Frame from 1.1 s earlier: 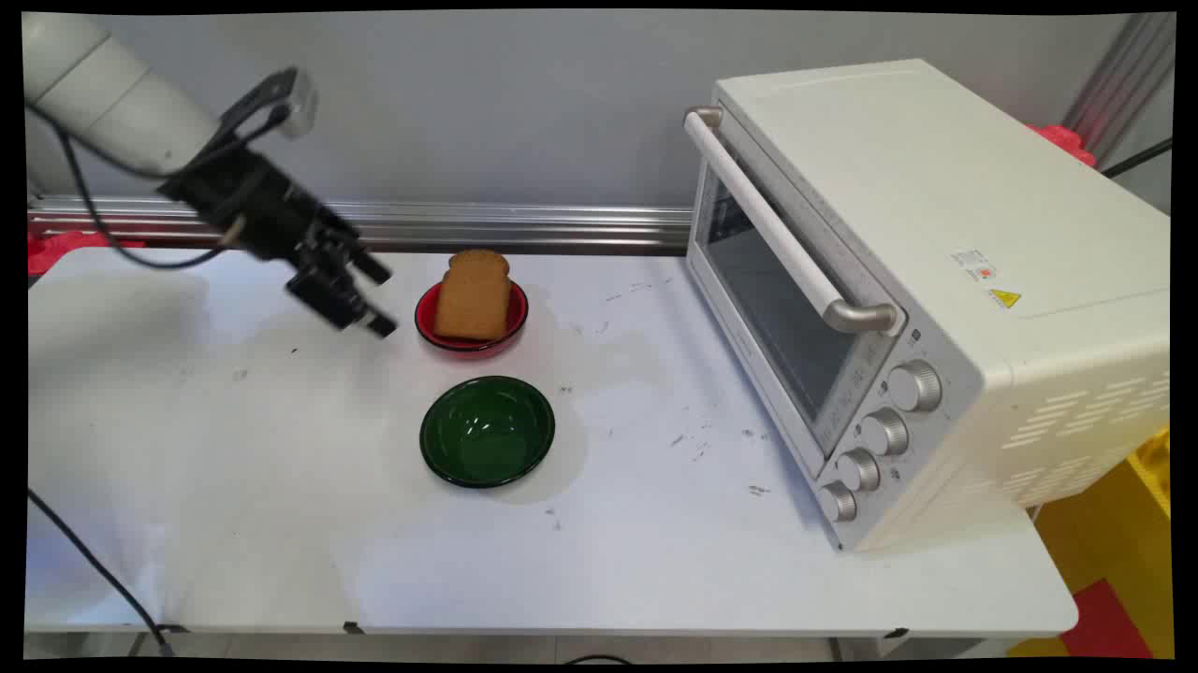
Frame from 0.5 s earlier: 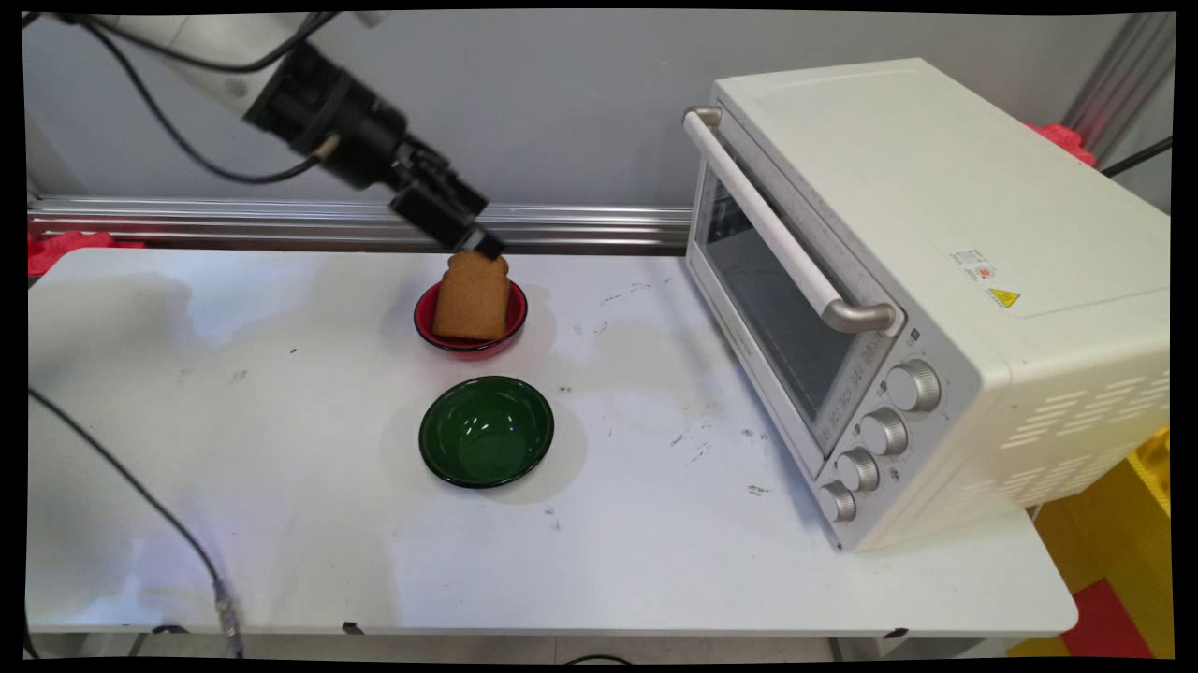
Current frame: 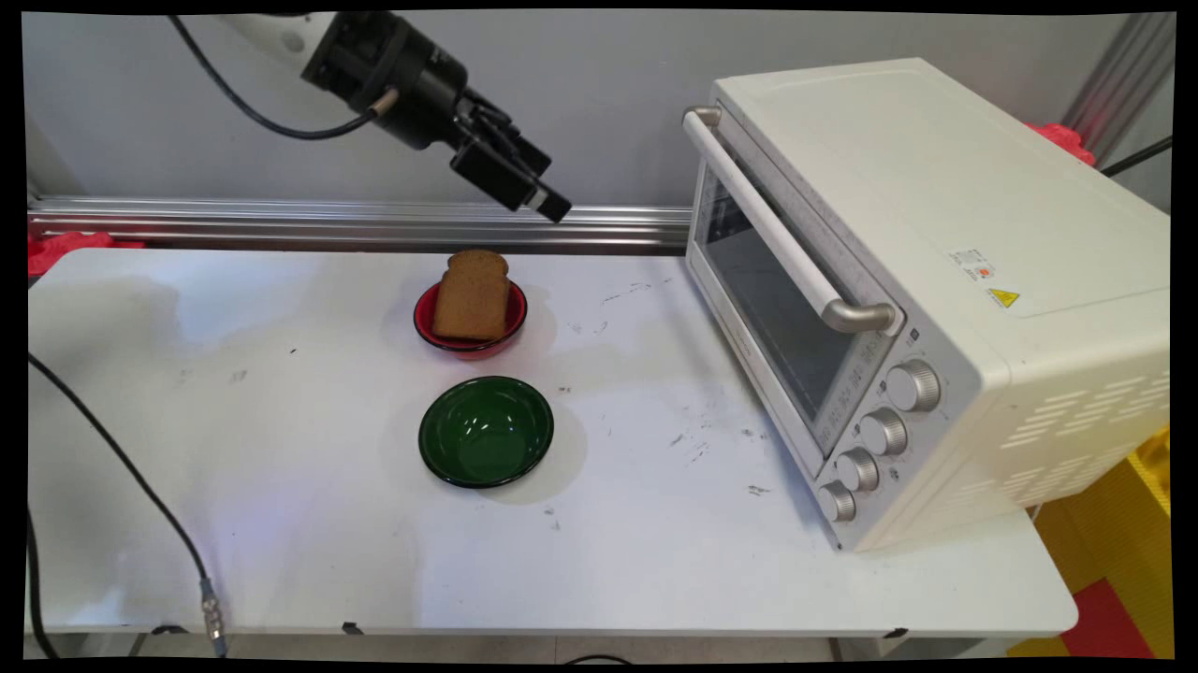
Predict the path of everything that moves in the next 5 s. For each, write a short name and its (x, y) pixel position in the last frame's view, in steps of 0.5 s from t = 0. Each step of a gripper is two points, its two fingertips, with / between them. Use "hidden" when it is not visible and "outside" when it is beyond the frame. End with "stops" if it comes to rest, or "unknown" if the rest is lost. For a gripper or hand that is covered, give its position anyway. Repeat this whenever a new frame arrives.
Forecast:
black robot gripper: (563, 213)/(547, 164) (571, 201)/(551, 158) (579, 188)/(556, 152) (610, 172)/(590, 146) (669, 161)/(655, 143) (721, 160)/(710, 145) (757, 167)/(746, 152) (768, 176)/(758, 161) (776, 185)/(767, 170) (771, 200)/(762, 183) (743, 223)/(735, 205)

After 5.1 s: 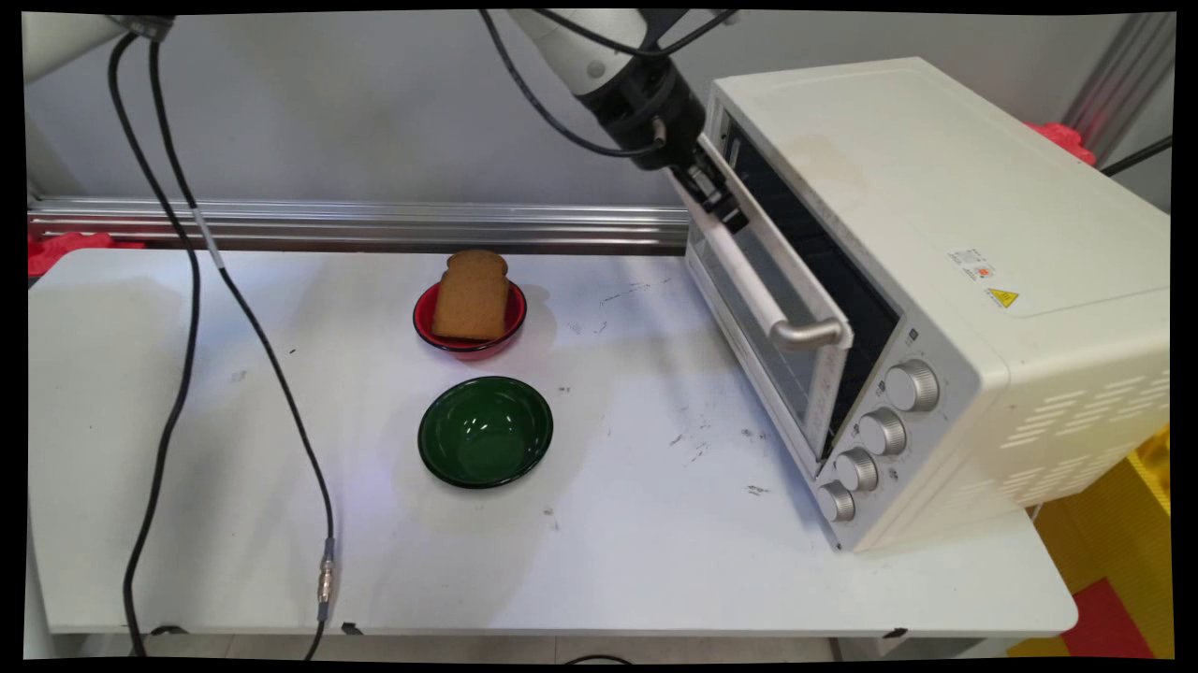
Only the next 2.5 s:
toaster oven door with handle: (756, 284) (733, 294) (713, 303) (697, 313) (682, 324) (674, 333)
black robot gripper: (739, 226)/(732, 207) (695, 247)/(690, 230) (662, 265)/(658, 248) (639, 287)/(633, 267) (616, 310)/(606, 288) (599, 322)/(590, 299)

